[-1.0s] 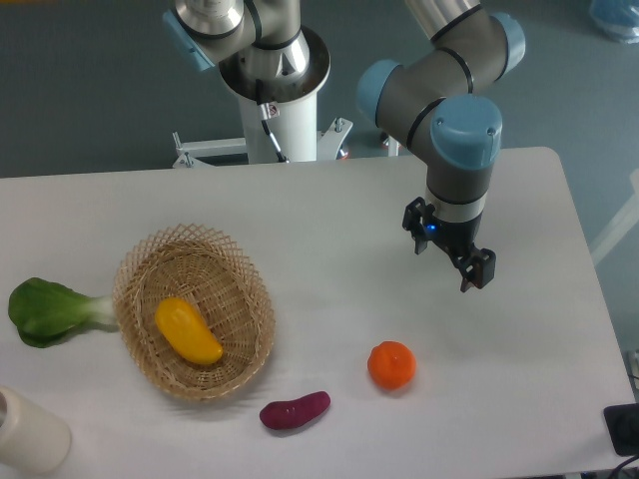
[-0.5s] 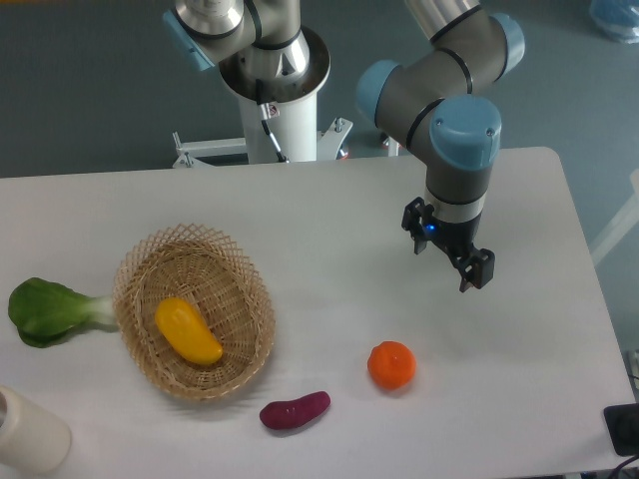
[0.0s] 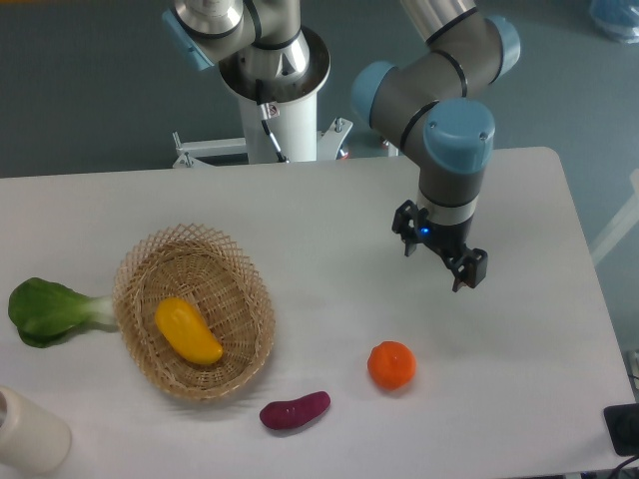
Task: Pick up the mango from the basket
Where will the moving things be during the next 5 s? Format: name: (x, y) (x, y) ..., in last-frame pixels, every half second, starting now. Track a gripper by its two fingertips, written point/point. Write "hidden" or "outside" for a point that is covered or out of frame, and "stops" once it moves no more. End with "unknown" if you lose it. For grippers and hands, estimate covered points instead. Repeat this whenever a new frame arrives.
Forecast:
yellow mango: (189, 331) (189, 331) (189, 331) (189, 331) (189, 331) (188, 332) (187, 334) (186, 337) (182, 339) (184, 341) (235, 348)
gripper: (459, 286)/(415, 253) (403, 295)/(354, 267) (325, 304)/(272, 283) (253, 314)/(196, 306) (221, 322)/(165, 322) (213, 325)/(157, 327) (209, 326)/(155, 328) (213, 326)/(159, 329) (199, 330)/(171, 330) (192, 331)/(167, 331) (248, 341)/(221, 342)

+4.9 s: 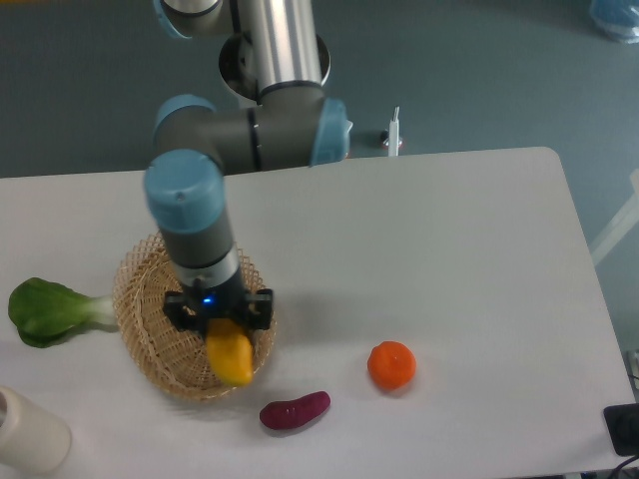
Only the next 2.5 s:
yellow mango: (228, 348) (297, 343) (361, 320) (388, 308) (414, 295) (434, 285)
gripper: (240, 341)/(213, 342) (313, 338)/(286, 334) (379, 316)/(354, 307) (422, 297)/(399, 283) (449, 290)/(425, 276) (452, 286)/(429, 272)

